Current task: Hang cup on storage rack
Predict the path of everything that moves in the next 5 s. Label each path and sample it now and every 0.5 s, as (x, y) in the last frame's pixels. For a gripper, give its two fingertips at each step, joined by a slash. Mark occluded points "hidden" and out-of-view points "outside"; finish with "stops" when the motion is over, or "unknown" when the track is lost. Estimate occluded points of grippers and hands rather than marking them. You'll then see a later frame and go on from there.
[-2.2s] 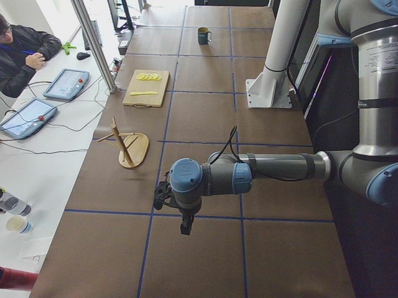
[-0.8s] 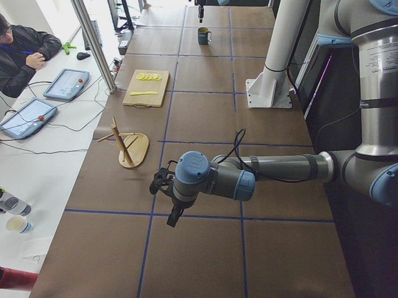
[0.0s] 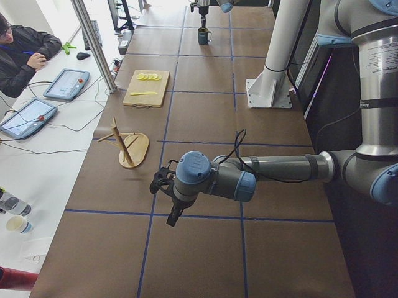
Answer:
dark teal cup: (204, 36) (202, 36) (200, 37) (197, 37) (199, 52) (201, 68) (202, 84) stops
robot's left gripper: (173, 221)/(184, 199) (173, 221)/(185, 199) (174, 221)/(185, 200) (174, 221)/(185, 200) (174, 221)/(185, 200) (174, 221)/(185, 200) (174, 221)/(185, 200) (174, 221)/(185, 200) (173, 219)/(184, 198) (166, 211)/(180, 192) (168, 176)/(182, 161)
robot's right gripper: (203, 32)/(202, 27) (203, 32)/(202, 30) (202, 31)/(202, 30) (198, 31)/(198, 31) (195, 50)/(195, 50) (203, 67)/(204, 66) (206, 79)/(207, 79) (206, 82)/(207, 81) (201, 77)/(207, 74) (192, 51)/(200, 45) (190, 31)/(193, 24)

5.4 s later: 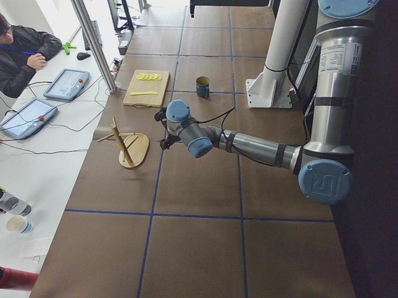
robot's left gripper: (168, 148)/(183, 138) (173, 123)/(187, 115) (192, 107)/(205, 100) (205, 100)/(217, 94) (209, 96)/(221, 90) (207, 98)/(219, 93) (205, 96)/(217, 90) (205, 95)/(217, 90) (202, 95)/(214, 90) (203, 93)/(214, 88) (203, 92)/(213, 89)
robot's right gripper: (192, 17)/(193, 10) (195, 10)/(195, 3) (197, 5)/outside (201, 1)/outside (201, 6)/(201, 1) stops

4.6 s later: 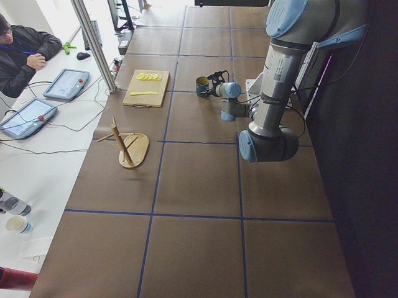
dark teal cup: (203, 87) (203, 86) (203, 81) (200, 75) (186, 74) (172, 73) (155, 76) (134, 86) (113, 96) (110, 105) (109, 113)
robot's left gripper: (203, 93)/(214, 88) (203, 91)/(211, 89) (205, 89)/(208, 88) (208, 80)/(210, 78) (201, 76)/(203, 73) (183, 73)/(183, 70) (164, 74)/(163, 70) (141, 83)/(138, 80) (121, 93)/(117, 91) (117, 104)/(113, 102) (118, 110)/(114, 109)

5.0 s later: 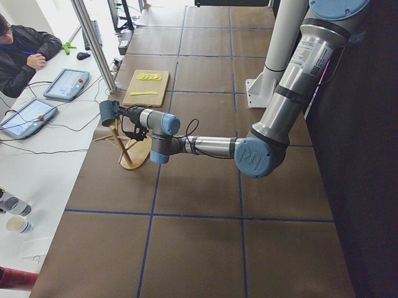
dark teal cup: (109, 114) (112, 115) (114, 116) (116, 118) (117, 120) (118, 122) stops
robot's left gripper: (118, 110)/(114, 109) (120, 109)/(116, 108) (123, 111)/(119, 110) (124, 116)/(121, 115) (125, 119)/(121, 118) (126, 121)/(123, 120) (129, 123)/(123, 121) (136, 124)/(121, 120) (139, 121)/(125, 116) (153, 116)/(139, 110) (166, 123)/(157, 108)

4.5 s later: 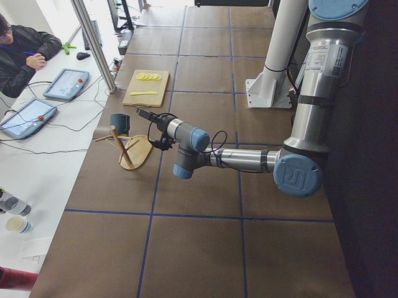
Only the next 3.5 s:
robot's left gripper: (152, 116)/(138, 111) (166, 122)/(157, 107) (160, 141)/(159, 121) (150, 161)/(156, 142) (141, 182)/(153, 165) (148, 206)/(159, 188) (183, 225)/(187, 203) (187, 226)/(190, 203)

